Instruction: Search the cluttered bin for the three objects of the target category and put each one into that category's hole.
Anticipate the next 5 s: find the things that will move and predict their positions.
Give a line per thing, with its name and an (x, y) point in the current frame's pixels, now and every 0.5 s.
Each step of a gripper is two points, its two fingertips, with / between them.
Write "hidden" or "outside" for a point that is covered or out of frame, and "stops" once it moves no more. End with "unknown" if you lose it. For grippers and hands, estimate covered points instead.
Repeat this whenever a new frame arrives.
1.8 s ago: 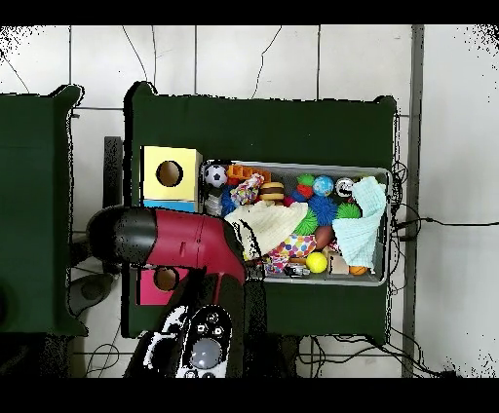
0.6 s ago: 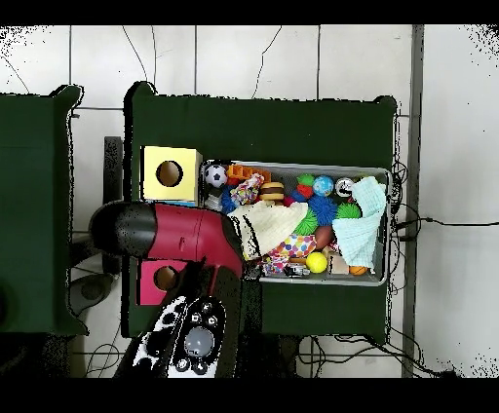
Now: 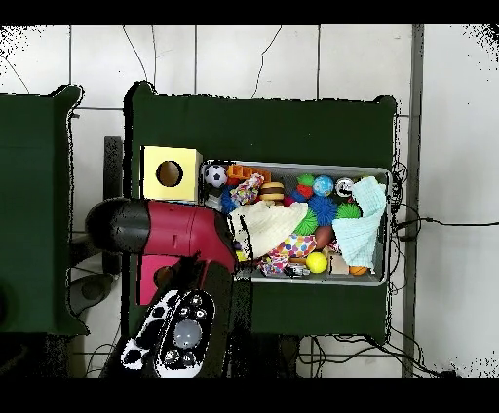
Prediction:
gripper: (185, 217)/(188, 218) (178, 213)/(181, 214) (166, 210)/(170, 212) (164, 206)/(175, 211) (164, 201)/(179, 208) (173, 197)/(188, 205) (206, 195)/(221, 206) (251, 208)/(264, 222) (274, 222)/(286, 235) (275, 238)/(288, 250) (287, 242)/(300, 253)

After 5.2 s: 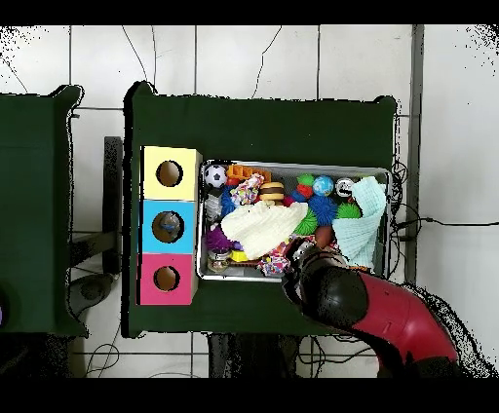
light blue cloth: (361, 222) (361, 222) (361, 222) (361, 222) (361, 222) (361, 222) (361, 217) (362, 212) (363, 210) (363, 209) (357, 207)
gripper: (303, 244)/(317, 255) (322, 247)/(335, 257) (337, 248)/(350, 257) (344, 243)/(358, 252) (350, 238)/(364, 246) (354, 230)/(368, 236) (347, 218)/(360, 221) (341, 210)/(354, 212) (351, 209)/(351, 209) (350, 208)/(350, 208) (344, 204)/(344, 204)

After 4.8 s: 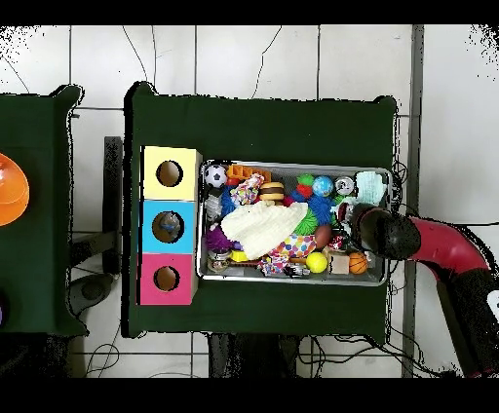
light blue cloth: (363, 208) (350, 205) (336, 202) (319, 201) (301, 198) (295, 197) (305, 199) (310, 200) (312, 202) (316, 203) (317, 203)
green spiky ball: (342, 208) hidden hidden hidden hidden hidden (295, 198) (296, 198) (297, 198) (300, 197) (301, 196)
gripper: (348, 206)/(348, 206) (333, 202)/(333, 202) (317, 202)/(317, 202) (302, 200)/(302, 200) (280, 199)/(280, 199) (279, 201)/(279, 201) (287, 201)/(300, 206) (290, 201)/(304, 207) (294, 203)/(307, 209) (309, 208)/(322, 214) (324, 221)/(337, 229)

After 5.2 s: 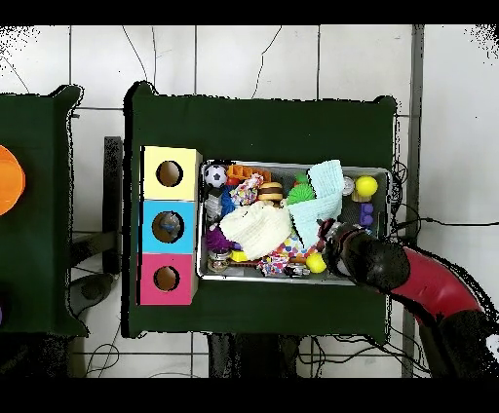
gripper: (326, 224)/(339, 232) (329, 230)/(342, 237) (335, 240)/(348, 247) (348, 247)/(360, 253) (363, 241)/(375, 248) (358, 239)/(369, 246) (355, 236)/(366, 242) (360, 238)/(362, 239) stops

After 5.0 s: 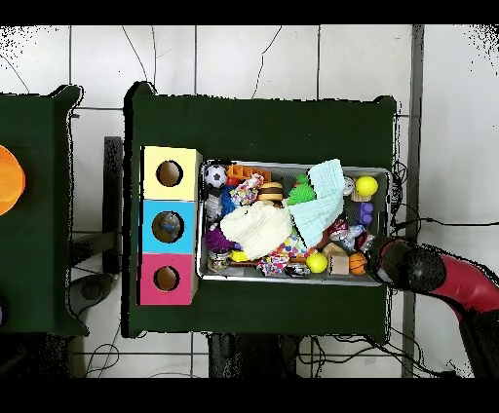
crumpled clear plastic bottle: (352, 237) (353, 240) (354, 240) (348, 238) (332, 230) (313, 223) (292, 217) (280, 217) (277, 217) hidden hidden
gripper: (363, 240)/(363, 240) (368, 244)/(368, 244) (368, 244)/(368, 244) (360, 240)/(360, 240) (344, 229)/(344, 229) (324, 219)/(324, 219) (300, 213)/(300, 213) (286, 213)/(286, 214) (278, 216)/(278, 216) (267, 213)/(267, 213) (268, 212)/(283, 219)

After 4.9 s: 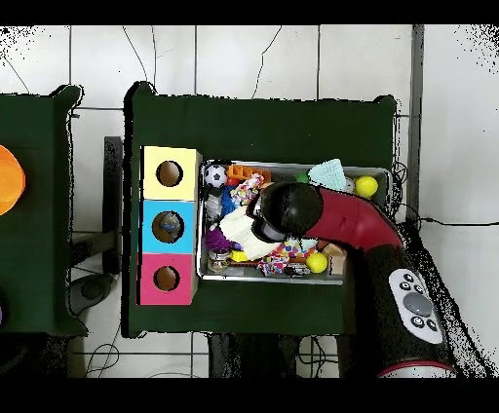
crumpled clear plastic bottle: hidden (273, 221) (280, 225) (282, 227) (282, 229) (283, 230) (283, 231) (285, 232) (284, 234) (282, 235) (280, 235)
gripper: (270, 214)/(272, 215) (275, 213)/(289, 220) (286, 209)/(299, 216) (295, 210)/(308, 217) (294, 215)/(306, 222) (293, 216)/(305, 223) (294, 217)/(306, 225) (293, 219)/(305, 227) (290, 222)/(302, 231) (282, 224)/(294, 233) (277, 223)/(290, 231)

